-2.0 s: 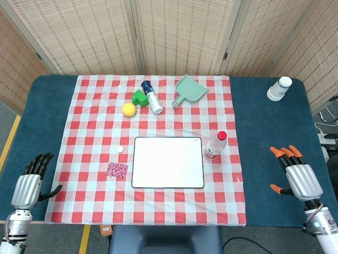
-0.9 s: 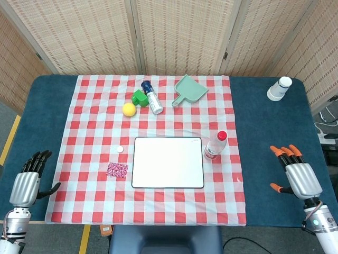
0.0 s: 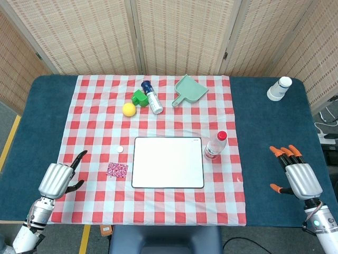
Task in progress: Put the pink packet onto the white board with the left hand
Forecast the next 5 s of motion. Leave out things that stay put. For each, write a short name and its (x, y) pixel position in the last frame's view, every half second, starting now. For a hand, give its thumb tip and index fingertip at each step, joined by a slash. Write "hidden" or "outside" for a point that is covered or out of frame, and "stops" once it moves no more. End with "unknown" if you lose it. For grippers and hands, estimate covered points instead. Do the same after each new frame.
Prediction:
pink patterned packet: (117, 170) (117, 170) (117, 170) (117, 170) (117, 170) (117, 170) (117, 170) (117, 170) (117, 171) (118, 170) (136, 166)
left hand: (83, 181)/(87, 151) (85, 183)/(94, 156) (96, 185)/(107, 161) (103, 185)/(113, 161) (109, 183)/(119, 160) (112, 180)/(121, 159) (112, 179)/(120, 160) (112, 179)/(120, 161) (113, 179)/(119, 162) (113, 178)/(119, 161) (130, 173)/(137, 157)

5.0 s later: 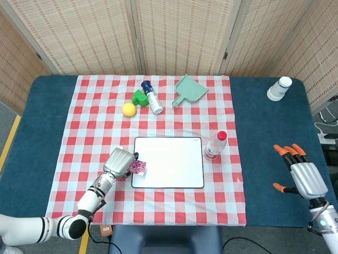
pink patterned packet: (136, 166) (160, 167) (162, 161) stops
left hand: (130, 173)/(137, 157) (153, 173)/(161, 157) (156, 167)/(164, 151) (155, 167)/(165, 144) (126, 157)/(132, 141) (123, 156)/(127, 141) (119, 156)/(123, 141) (119, 155)/(123, 142) (118, 155)/(121, 144) (118, 154)/(120, 144) (120, 153)/(123, 143)
right hand: (274, 184)/(275, 146) (277, 183)/(280, 144) (278, 183)/(281, 143) (277, 183)/(279, 144) stops

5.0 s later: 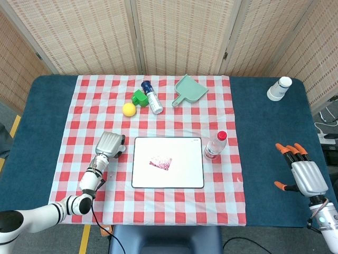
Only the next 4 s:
small white round magnet: (122, 148) (147, 156) (157, 161) (162, 160) stops
left hand: (120, 153)/(123, 143) (145, 160)/(150, 150) (155, 166)/(160, 156) (159, 165)/(164, 155) (161, 165)/(165, 155) (160, 165)/(165, 153) (148, 162)/(153, 149) (122, 157)/(124, 142) (86, 169)/(78, 144)

